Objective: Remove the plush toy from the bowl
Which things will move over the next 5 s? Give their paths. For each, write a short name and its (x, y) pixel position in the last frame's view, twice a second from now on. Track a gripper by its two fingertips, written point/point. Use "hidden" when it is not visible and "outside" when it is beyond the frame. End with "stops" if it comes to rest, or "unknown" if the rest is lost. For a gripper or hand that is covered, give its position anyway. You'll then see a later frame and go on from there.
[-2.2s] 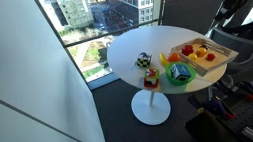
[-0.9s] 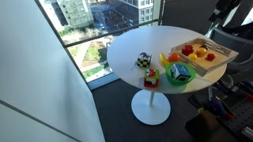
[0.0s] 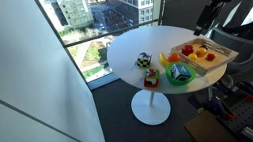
gripper: (205, 30)/(197, 35) (205, 30)/(197, 37) (204, 33)/(196, 40) (197, 43)/(190, 52) (195, 51)/(190, 61) (187, 55)/(185, 66) (182, 58)/(183, 69) (181, 62)/(183, 72) (179, 62)/(181, 73) (177, 64)/(180, 75) (178, 65)/(180, 76)

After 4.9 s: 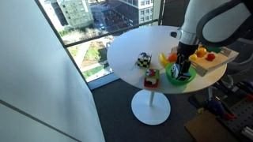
blue plush cube: (181, 73) (181, 73) (180, 72) (181, 69) (181, 61) (178, 53) (176, 44) (171, 45) (166, 49) (164, 53) (159, 60)
gripper: (177, 65)/(180, 75) (178, 67)/(179, 75) (178, 69)/(178, 71) (180, 65)/(180, 67) (181, 55)/(181, 56) (179, 42)/(178, 43) (178, 36)/(177, 37) (173, 39)/(171, 40) (167, 44)/(166, 44) (166, 47)/(164, 48) (169, 47)/(161, 49)

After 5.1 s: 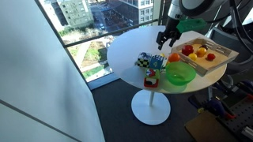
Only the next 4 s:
gripper: (170, 47)/(160, 49) (171, 43)/(159, 46) (178, 40)/(165, 43) (193, 33)/(178, 36) (209, 29)/(194, 33) (221, 22)/(206, 27) (226, 19)/(210, 24) stops

